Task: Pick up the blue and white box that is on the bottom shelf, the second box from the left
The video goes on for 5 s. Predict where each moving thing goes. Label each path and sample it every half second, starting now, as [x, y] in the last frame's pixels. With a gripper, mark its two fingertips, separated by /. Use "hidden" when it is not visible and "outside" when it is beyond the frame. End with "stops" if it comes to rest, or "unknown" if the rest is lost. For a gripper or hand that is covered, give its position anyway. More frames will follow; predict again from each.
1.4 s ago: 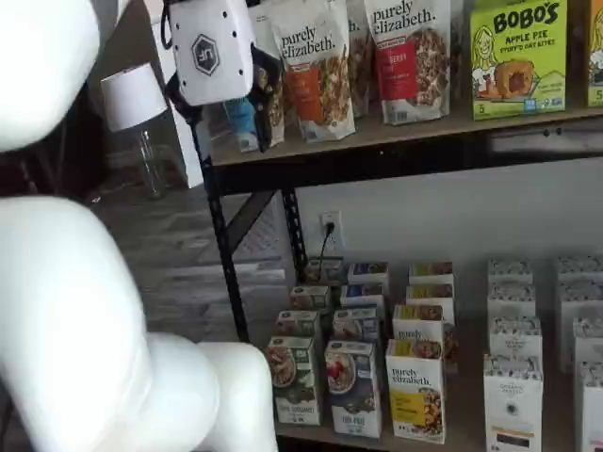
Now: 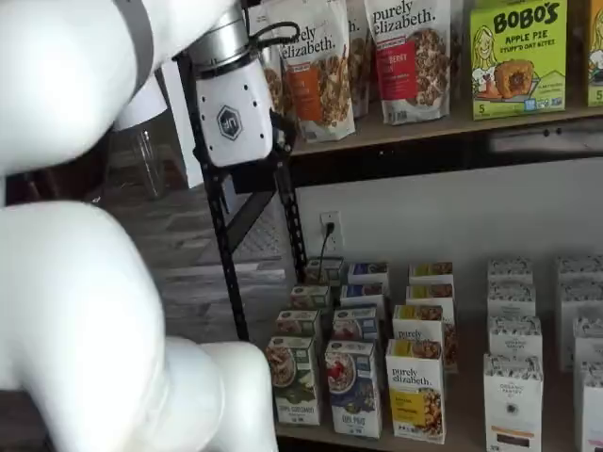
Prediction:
gripper: [233, 204]/[283, 195] [251, 232]/[298, 225] [264, 255]/[309, 250] [269, 273]/[312, 272] [271, 292]/[313, 292] [271, 305]/[312, 306] [277, 314]/[316, 314] [279, 320]/[318, 320] [282, 321]/[320, 322] [297, 325]/[333, 324] [308, 331]/[343, 330]

